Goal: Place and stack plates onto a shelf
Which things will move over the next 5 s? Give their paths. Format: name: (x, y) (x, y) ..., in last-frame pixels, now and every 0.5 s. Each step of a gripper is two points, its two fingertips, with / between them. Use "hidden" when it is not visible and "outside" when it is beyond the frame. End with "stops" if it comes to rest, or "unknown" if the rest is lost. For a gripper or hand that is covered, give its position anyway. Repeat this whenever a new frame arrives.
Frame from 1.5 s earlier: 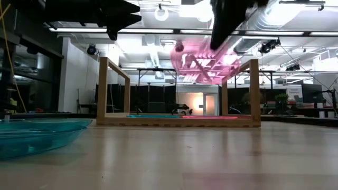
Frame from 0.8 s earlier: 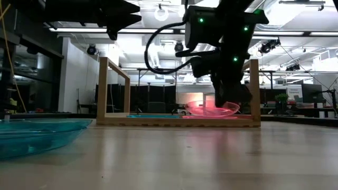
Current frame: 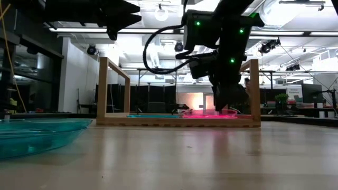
translucent teal plate: (38, 128) (38, 128) (38, 128) (38, 128) (38, 128) (38, 128) (38, 128) (38, 128) (38, 128) (36, 128) (58, 120)
robot's left gripper: (142, 18)/(141, 10) (142, 18)/(141, 10) (142, 18)/(141, 10) (142, 17)/(141, 10) (142, 19)/(140, 12) (154, 22)/(152, 13) (130, 68)/(117, 64) (100, 113)/(83, 114) (94, 126)/(76, 126) (89, 129)/(81, 129) (112, 106)/(112, 106)
robot's right gripper: (218, 109)/(216, 105) (223, 110)/(218, 100) (231, 83)/(228, 75) outside/(203, 8) outside/(193, 6) outside outside outside outside/(203, 2) stops

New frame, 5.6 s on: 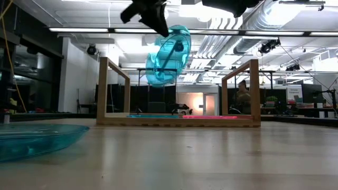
translucent teal plate: (168, 56) (163, 77) (158, 98) (157, 103) (156, 109) (154, 115) stops
robot's left gripper: (167, 37)/(167, 37) (161, 63)/(161, 63) (155, 85)/(155, 85) (155, 88)/(155, 88) (154, 85)/(153, 86) (176, 47)/(176, 44) (163, 25)/(163, 21) (161, 23)/(161, 19) (160, 17)/(160, 12) stops
robot's right gripper: outside/(203, 3) outside/(203, 4) outside/(204, 7) outside/(204, 8) outside/(204, 8) (205, 2)/(204, 8) (203, 1)/(203, 8) outside/(201, 4) (280, 44)/(272, 56) outside outside

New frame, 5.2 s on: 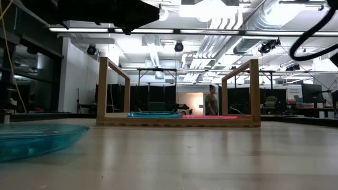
translucent pink plate: hidden hidden hidden (335, 136) (335, 136) (335, 136) (331, 117) hidden hidden hidden hidden
robot's right gripper: outside outside outside (263, 58)/(263, 58) outside outside outside outside outside outside outside

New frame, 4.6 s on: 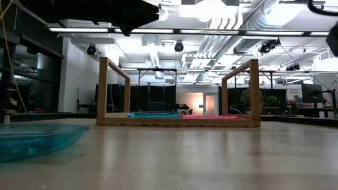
translucent pink plate: hidden hidden hidden hidden (336, 121) (334, 136) (334, 139) stops
robot's left gripper: (159, 16)/(159, 11) (159, 18)/(159, 12) (159, 19)/(159, 14) (159, 20)/(159, 14) (159, 20)/(159, 15) (159, 21)/(159, 15) (159, 16)/(157, 10) (204, 15)/(204, 15) (274, 56)/(274, 56) (315, 16)/(315, 16) outside

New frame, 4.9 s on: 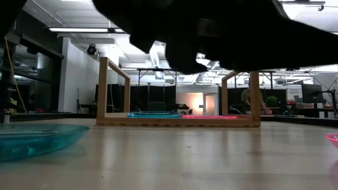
translucent pink plate: (334, 139) (334, 139) (334, 139) (331, 142) (334, 137) (326, 133) (303, 133) (241, 109) (204, 88) (204, 89) (211, 94)
robot's left gripper: outside outside outside outside (289, 130)/(289, 130) (207, 49)/(207, 49) outside outside stops
robot's right gripper: outside outside outside outside outside outside outside (252, 93)/(252, 93) (228, 76)/(228, 76) (227, 80)/(227, 80) (231, 84)/(231, 84)

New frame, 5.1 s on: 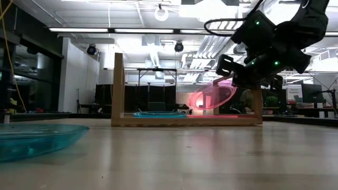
translucent pink plate: (212, 117) (218, 117) (219, 117) (221, 117) (217, 118) (215, 118) (215, 118) (215, 118) (215, 118) (211, 118) (205, 118)
translucent teal plate: (160, 115) (168, 117) (169, 117) (171, 117) (167, 117) (165, 117) (165, 117) (165, 117) (165, 117) (158, 117) (150, 116)
translucent pink plate: (212, 95) (214, 105) (217, 107) (219, 110) (217, 115) (215, 117) (215, 117) (215, 117) (215, 117) (211, 117) (205, 117)
wooden shelf: (185, 99) (191, 98) (191, 98) (192, 97) (191, 97) (191, 97) (191, 97) (191, 97) (191, 97) (187, 97) (179, 99)
translucent teal plate: (160, 117) (168, 118) (169, 118) (171, 118) (167, 118) (165, 118) (165, 118) (165, 118) (165, 118) (158, 118) (150, 117)
translucent pink plate: (212, 118) (218, 118) (219, 118) (221, 118) (217, 118) (215, 118) (215, 118) (215, 118) (215, 118) (211, 118) (205, 118)
robot's left gripper: outside outside outside outside outside outside outside outside (160, 27)/(160, 27) (162, 54)/(162, 54) (149, 73)/(149, 73)
robot's right gripper: (232, 85)/(232, 85) (232, 93)/(232, 93) (232, 94)/(235, 95) (227, 97)/(237, 98) (227, 105)/(238, 106) (223, 100)/(233, 102) (241, 48)/(242, 49) (267, 65)/(267, 65) (268, 75)/(268, 75) (270, 79)/(270, 79) (264, 80)/(264, 80)

